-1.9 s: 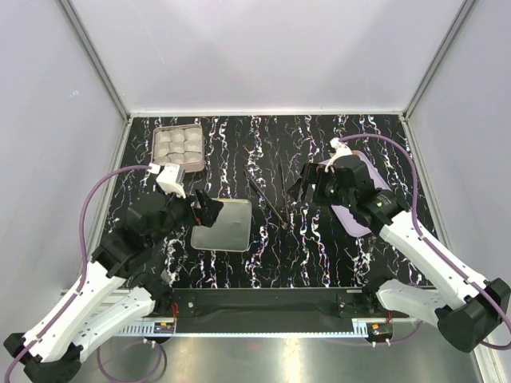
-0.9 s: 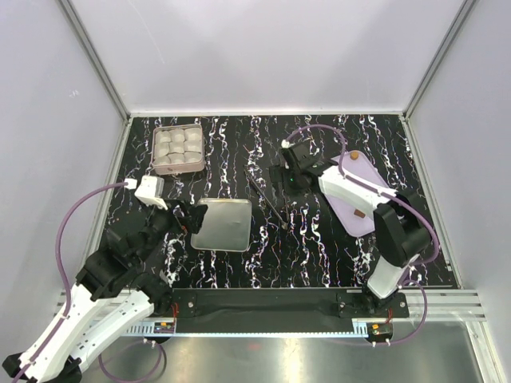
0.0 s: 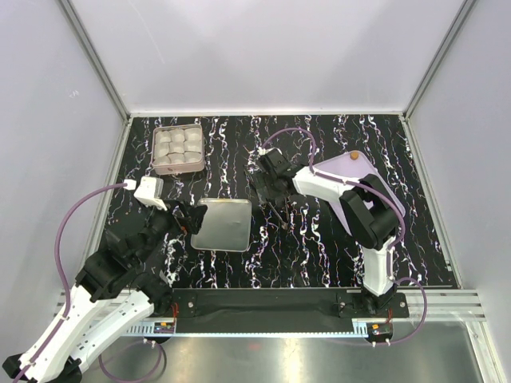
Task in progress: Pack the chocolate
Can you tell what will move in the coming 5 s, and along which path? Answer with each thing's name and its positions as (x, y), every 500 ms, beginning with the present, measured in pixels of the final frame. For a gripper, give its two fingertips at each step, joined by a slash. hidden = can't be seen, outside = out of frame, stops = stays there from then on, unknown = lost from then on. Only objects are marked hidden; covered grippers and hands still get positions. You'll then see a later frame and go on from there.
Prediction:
metal tongs: (271, 195) (270, 195) (273, 198) (277, 185) (287, 170) (326, 163) (335, 169) (336, 175) (337, 171) (286, 134) (225, 132)
robot's left gripper: (178, 201)/(205, 205) (178, 201)/(205, 205) (178, 201)/(205, 205) (177, 201)/(204, 205) (177, 203)/(204, 207) (176, 205)/(203, 209) (177, 205)/(204, 209) (177, 205)/(204, 209) (175, 205)/(202, 209) (160, 205)/(188, 207) (147, 207)/(175, 205)
robot's right gripper: (265, 199)/(287, 192) (263, 201)/(284, 194) (264, 201)/(284, 195) (271, 193)/(286, 188) (281, 183)/(295, 179) (327, 171)/(341, 172) (329, 185)/(342, 186) (331, 190)/(342, 191) (332, 187)/(340, 188) (287, 135)/(294, 135) (221, 138)/(227, 137)

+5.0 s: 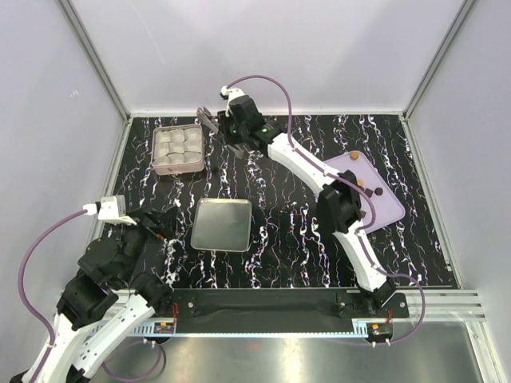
metal tongs: (220, 132) (207, 140) (204, 137) (208, 142) (208, 142) (228, 125) (339, 145) (362, 154) (359, 161) (356, 166) (356, 168)
dark square chocolate: (204, 113) (192, 123) (189, 120) (192, 129) (192, 136) stops
robot's right gripper: (219, 138)/(225, 136) (209, 147)/(214, 145) (208, 147)/(213, 145) (210, 151)/(217, 147) (210, 149)/(217, 145) (224, 133)/(233, 129) (329, 144)/(342, 144) (358, 165)/(371, 167) (353, 169)/(365, 172) (350, 171)/(361, 173) (352, 172)/(362, 174)

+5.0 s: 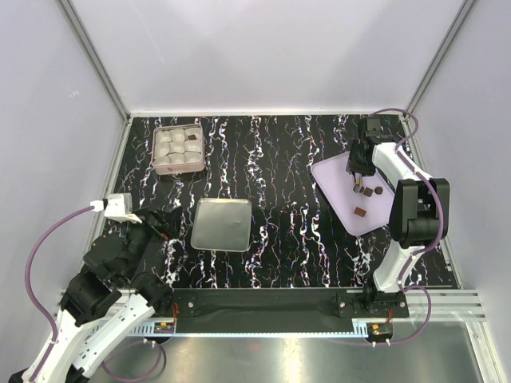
metal tongs: (356, 168) (360, 165) (333, 153) (275, 143) (219, 150) (209, 158) (208, 158) (209, 157) (213, 145) (247, 134) (313, 163)
round caramel chocolate: hidden hidden hidden (267, 125) (206, 134) (195, 144) stops
robot's right gripper: (352, 172)/(362, 174) (354, 171)/(362, 172) (352, 163)/(360, 165) (262, 142)/(269, 141) (211, 157)/(218, 154) (210, 166)/(216, 163) (211, 165)/(218, 160) (210, 164)/(218, 158) (210, 151)/(217, 145) (243, 139)/(252, 134) (307, 163)/(318, 161)

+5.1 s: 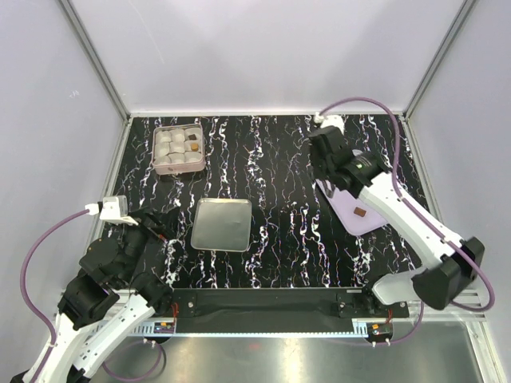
metal tongs: (323, 168) (339, 199) (355, 217) (356, 219) (355, 219) (354, 219) (353, 207) (305, 183) (228, 156) (207, 161) (204, 166)
brown rectangular chocolate: (360, 212) (360, 212) hidden hidden hidden hidden hidden hidden (219, 140) (194, 147) (191, 153)
robot's right gripper: (316, 168)/(327, 167) (337, 205)/(349, 206) (350, 220)/(364, 224) (351, 224)/(365, 230) (348, 223)/(361, 230) (348, 224)/(361, 230) (349, 220)/(358, 225) (323, 180)/(332, 182) (227, 160)/(235, 158) (204, 165)/(212, 162) (204, 172)/(211, 169)

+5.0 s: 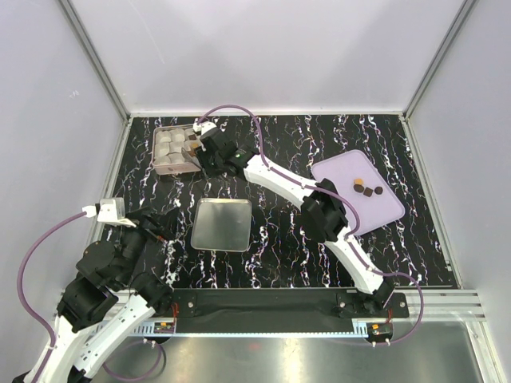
metal tongs: (204, 166) (205, 168) (205, 168) (212, 155) (301, 152) (355, 185) (380, 192) (378, 193) (377, 195) (376, 196) (378, 191)
robot's right gripper: (204, 172)/(211, 169) (206, 174)/(214, 169) (206, 173)/(215, 168) (214, 161)/(224, 156) (296, 154)/(308, 152) (350, 192)/(362, 195) (372, 200)/(383, 205) (370, 198)/(381, 204) (371, 200)/(381, 206) (369, 199)/(379, 205) (369, 196)/(380, 202)

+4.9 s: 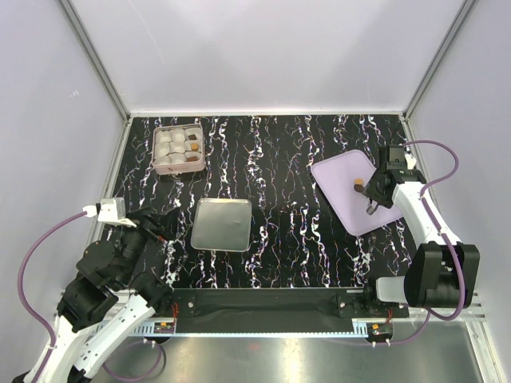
metal tongs: (378, 191) (378, 189) (378, 189) (375, 194) (376, 184) (369, 175) (377, 194) (371, 203) (368, 206) (365, 207) (364, 207)
robot's right gripper: (370, 196)/(380, 202) (371, 194)/(381, 200) (369, 193)/(379, 199) (367, 198)/(376, 203) (368, 184)/(375, 187) (357, 177)/(367, 181) (366, 201)/(376, 206) (362, 208)/(373, 213) (360, 207)/(372, 212) stops

